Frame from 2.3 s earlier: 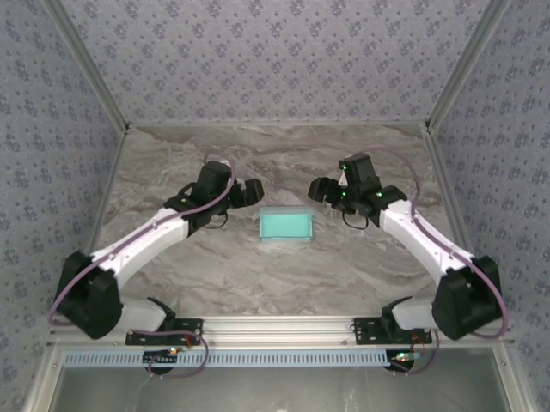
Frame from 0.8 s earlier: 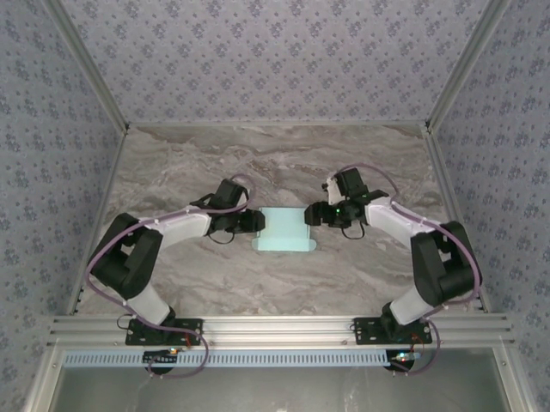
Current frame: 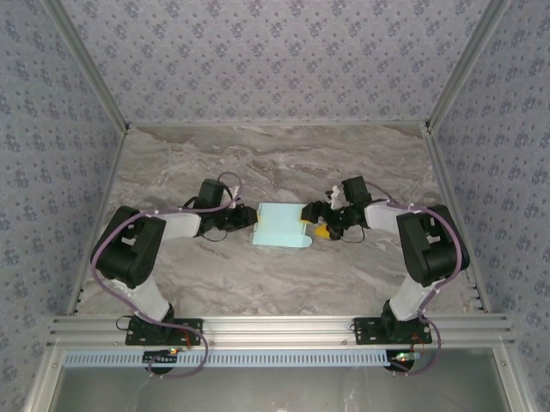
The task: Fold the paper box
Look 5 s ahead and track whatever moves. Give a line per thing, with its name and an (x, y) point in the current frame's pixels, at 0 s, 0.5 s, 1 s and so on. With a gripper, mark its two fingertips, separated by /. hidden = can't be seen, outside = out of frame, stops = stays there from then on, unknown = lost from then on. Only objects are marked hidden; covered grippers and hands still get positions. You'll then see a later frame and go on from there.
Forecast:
robot's left gripper: (254, 221)/(258, 219) (251, 221)/(257, 218) (246, 214)/(265, 232) (265, 214)/(271, 241) (271, 218)/(272, 232) (271, 218)/(273, 232) (268, 226)/(270, 239) stops
robot's right gripper: (300, 219)/(314, 231) (294, 214)/(301, 224) (297, 214)/(301, 226) (297, 219)/(301, 231) (304, 216)/(311, 236) (325, 204)/(340, 217) (313, 216)/(331, 215) (305, 222)/(319, 215) (308, 223)/(320, 215) (305, 226)/(315, 217) (309, 219)/(312, 217)

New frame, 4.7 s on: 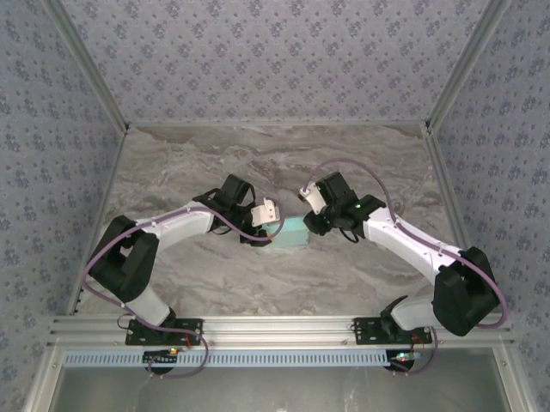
mint green paper box: (284, 233) (283, 232) (280, 230) (276, 224) (275, 222) (275, 223) (275, 223) (276, 223) stops
robot's left gripper: (270, 225)/(272, 239) (271, 220)/(275, 237) (266, 214)/(274, 234) (233, 194)/(254, 203) (243, 209)/(254, 216) (249, 203)/(258, 208) (240, 204)/(249, 212) (251, 208)/(252, 209) (254, 209)/(254, 209) (256, 207)/(256, 207) (258, 206)/(258, 206)

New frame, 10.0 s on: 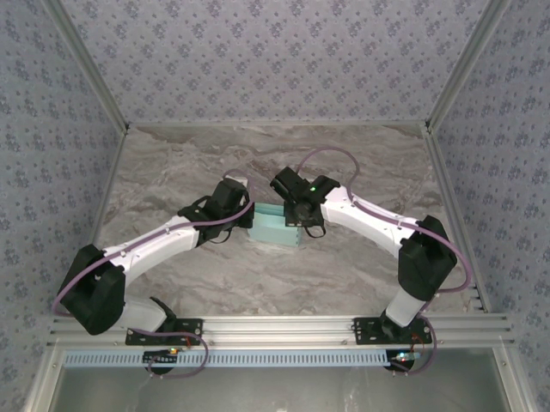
robot's right gripper: (298, 219)/(302, 219) (299, 218)/(302, 218) (298, 218)/(301, 218) (296, 217)/(299, 217) (293, 216)/(299, 217) (291, 217)/(307, 217) (300, 224)/(326, 206) (303, 239)/(313, 209) (298, 237)/(304, 208) (299, 232)/(301, 213) (299, 226)/(301, 212)

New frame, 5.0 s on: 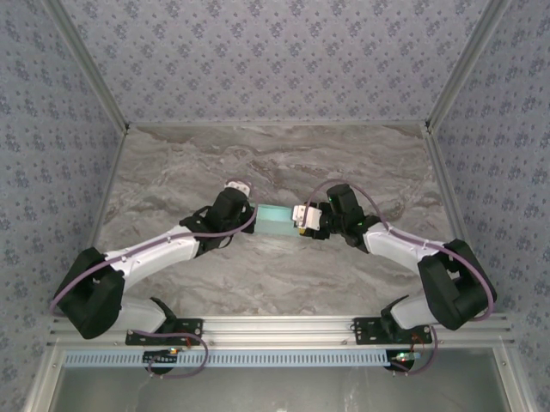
robot's left gripper: (251, 211)/(251, 211) (223, 198)/(252, 203) (229, 199)/(253, 190) (242, 209)/(256, 204) stops
robot's right gripper: (299, 226)/(301, 212) (299, 223)/(301, 210) (298, 223)/(301, 209) (298, 220)/(301, 207) (302, 227)/(306, 207) (297, 227)/(299, 206) (296, 232)/(296, 213) (299, 241)/(298, 223) (294, 217)/(294, 198) (298, 227)/(298, 207) (279, 222)/(281, 198)

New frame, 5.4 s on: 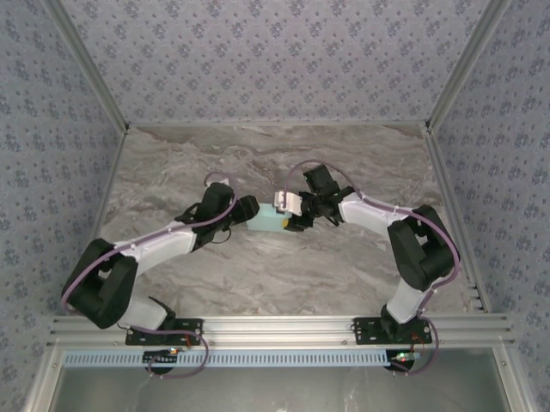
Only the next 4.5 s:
mint green paper box: (271, 217) (271, 217) (272, 217) (274, 217) (276, 217) (273, 224) (274, 233) (277, 240) (279, 245) (279, 245)
robot's left gripper: (238, 211)/(254, 204) (230, 216)/(248, 213) (227, 231)/(243, 227) (228, 203)/(247, 198) (234, 212)/(252, 208) (215, 205)/(238, 198) (187, 204)/(216, 198) (176, 205)/(208, 207) (168, 213)/(199, 218) (176, 205)/(204, 211)
robot's right gripper: (284, 223)/(285, 208) (287, 224)/(288, 210) (288, 226)/(289, 212) (289, 227)/(290, 213) (291, 226)/(292, 212) (285, 226)/(285, 210) (293, 251)/(291, 218) (314, 229)/(333, 194) (367, 212)/(402, 211) (362, 212)/(392, 210)

